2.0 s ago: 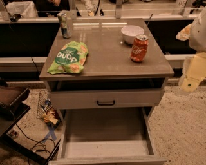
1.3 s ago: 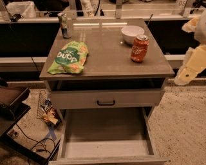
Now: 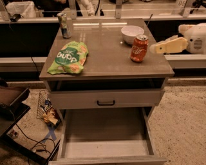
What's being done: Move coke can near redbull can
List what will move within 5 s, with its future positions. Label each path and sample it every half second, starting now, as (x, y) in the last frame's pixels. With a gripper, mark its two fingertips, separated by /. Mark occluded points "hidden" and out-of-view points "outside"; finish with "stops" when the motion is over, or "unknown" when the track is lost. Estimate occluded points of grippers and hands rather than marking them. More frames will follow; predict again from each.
red coke can: (139, 48) (139, 48) (139, 48) (139, 48) (139, 48) (139, 48) (139, 48) (139, 48) (138, 47) (137, 48) (136, 44)
robot gripper: (151, 49)/(179, 28) (147, 49)/(174, 31) (144, 50)/(169, 30) (143, 50)/(164, 30) (142, 49)/(162, 31) (136, 51)/(157, 35) (131, 52)/(148, 38) (132, 47)/(140, 40) (132, 46)/(139, 40) (131, 47)/(139, 40) (131, 44)/(138, 37)

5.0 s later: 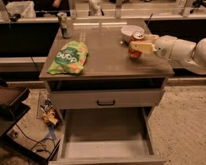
red coke can: (136, 44) (129, 31) (114, 17) (96, 4) (87, 5) (80, 10) (75, 16) (79, 22) (83, 26) stops
robot gripper: (131, 44)/(138, 37) (124, 31)/(131, 23) (108, 16)/(115, 8) (89, 1)/(96, 0) (80, 1)/(87, 0) (73, 5)/(80, 2) (68, 13)/(75, 7) (71, 18)/(78, 13) (75, 23)/(81, 18) (75, 24)/(81, 19) (74, 24)/(80, 19)

